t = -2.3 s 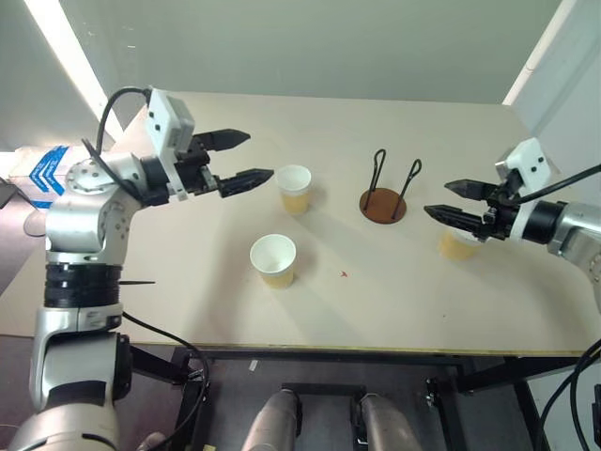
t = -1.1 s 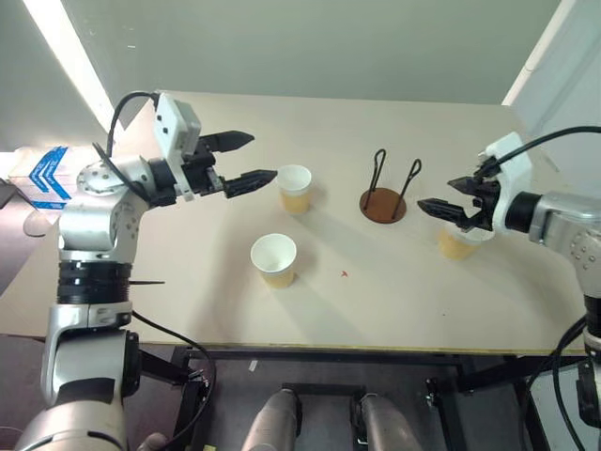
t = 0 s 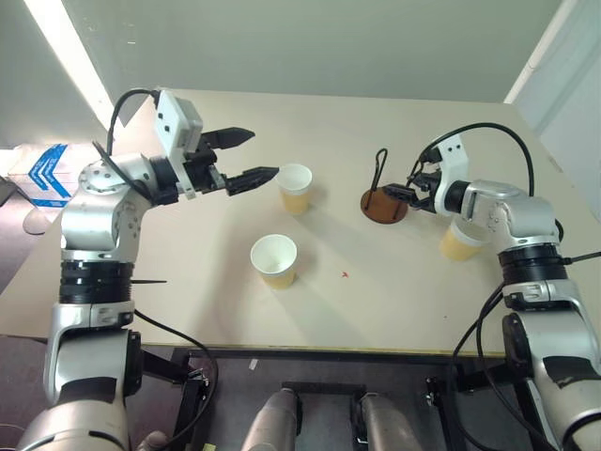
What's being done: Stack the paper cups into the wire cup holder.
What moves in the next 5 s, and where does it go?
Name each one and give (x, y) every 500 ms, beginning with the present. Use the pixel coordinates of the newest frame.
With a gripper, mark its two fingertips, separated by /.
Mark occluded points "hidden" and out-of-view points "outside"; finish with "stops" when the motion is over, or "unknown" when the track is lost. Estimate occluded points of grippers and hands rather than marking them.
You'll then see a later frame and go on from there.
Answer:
wire cup holder with wooden base: (387, 192) (385, 198) (357, 233) (350, 248) (350, 255) (349, 258) (349, 258) (349, 258) (349, 258) (353, 260) (356, 262)
yellow and white paper cup: (273, 260) (273, 260) (273, 260) (273, 260) (273, 260) (273, 260) (273, 260) (274, 255) (279, 230) (320, 211) (357, 199)
left gripper: (255, 134)/(280, 169) (256, 141)/(280, 176) (269, 180)/(279, 223) (272, 197)/(278, 243) (271, 207)/(276, 253) (270, 222)/(270, 268) (274, 242)/(267, 284) (276, 264)/(278, 272) (277, 236)/(284, 247) (315, 213)/(322, 228) (349, 198)/(356, 216)
right gripper: (409, 178)/(382, 189) (401, 183)/(395, 187) (375, 214)/(371, 219) (379, 230)/(372, 242) (393, 241)/(381, 261) (398, 237)/(384, 261) (396, 225)/(382, 250) (403, 210)/(391, 243) (408, 201)/(396, 240) (412, 205)/(400, 246) (418, 209)/(405, 252)

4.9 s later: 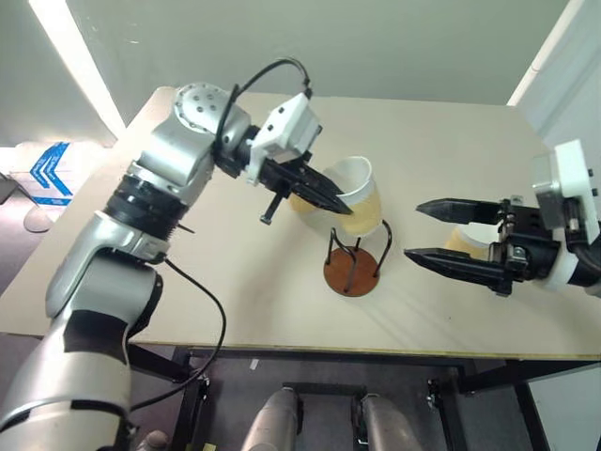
yellow and white paper cup: (353, 195) (363, 218) (363, 242) (359, 256) (358, 255) (355, 255) stops
yellow and white paper cup: (474, 240) (479, 240) (485, 241) (483, 240) (476, 233) (459, 203) (443, 174) (383, 197) (363, 221) (355, 241) (353, 249)
left gripper: (345, 195)/(353, 212) (361, 220)/(359, 237) (368, 205)/(356, 237) (344, 150)/(340, 201) (305, 150)/(319, 193) (295, 167)/(303, 210) (285, 183)/(286, 227) (284, 175)/(285, 222) (287, 175)/(288, 223) (289, 173)/(291, 222) (293, 171)/(295, 216)
right gripper: (416, 208)/(404, 251) (431, 203)/(414, 244) (455, 200)/(433, 236) (481, 211)/(460, 244) (484, 222)/(472, 251) (469, 202)/(457, 225) (454, 183)/(441, 199) (393, 210)/(386, 224) (371, 234)/(368, 245) (357, 227)/(364, 253) (363, 203)/(369, 242)

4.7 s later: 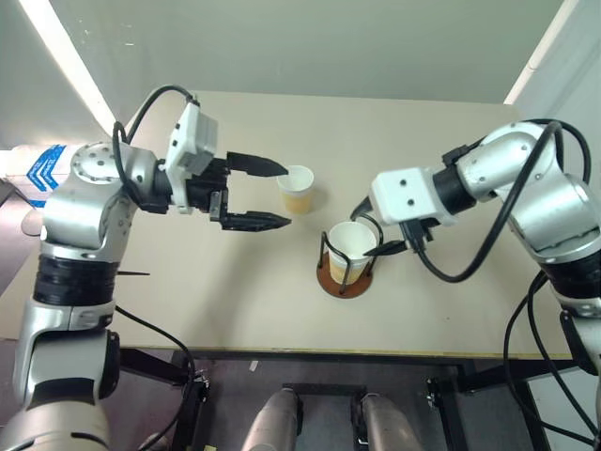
yellow and white paper cup: (351, 255) (351, 255) (351, 255) (351, 255) (351, 255) (351, 255) (352, 255) (356, 257) (360, 258) stops
yellow and white paper cup: (353, 249) (353, 249) (353, 249) (353, 249) (353, 249) (353, 249) (354, 249) (358, 252) (362, 254) stops
yellow and white paper cup: (297, 189) (298, 189) (299, 190) (300, 190) (301, 189) (307, 187) (324, 187) (339, 197) (354, 207) (363, 224) (367, 246)
left gripper: (289, 172)/(292, 221) (295, 170)/(298, 213) (301, 168)/(303, 206) (306, 168)/(308, 202) (306, 178)/(304, 202) (306, 186)/(308, 195) (318, 194)/(324, 208) (332, 201)/(337, 217) (345, 208)/(350, 226) (359, 218)/(358, 240) (388, 216)/(363, 249)
right gripper: (351, 218)/(363, 255) (371, 193)/(373, 233) (391, 168)/(383, 212) (410, 146)/(394, 192) (417, 145)/(399, 191) (423, 155)/(406, 201) (440, 174)/(427, 226) (443, 177)/(428, 229) (445, 180)/(429, 231) (447, 184)/(430, 236) (450, 186)/(432, 236)

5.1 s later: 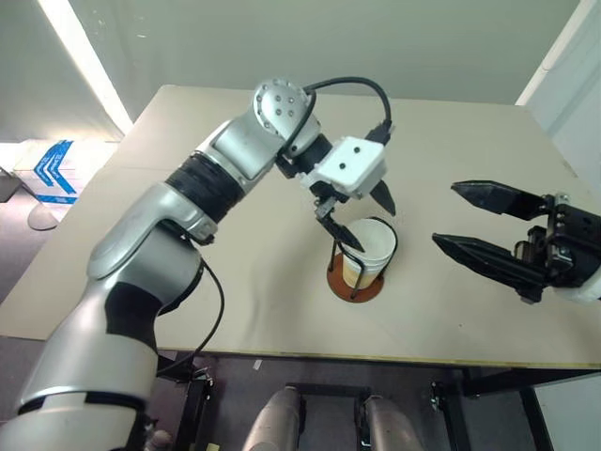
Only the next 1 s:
left gripper: (394, 215)/(364, 251) (329, 169)/(325, 205) (227, 138)/(262, 157)
right gripper: (451, 186)/(432, 236) (464, 191)/(442, 229) (479, 196)/(454, 220)

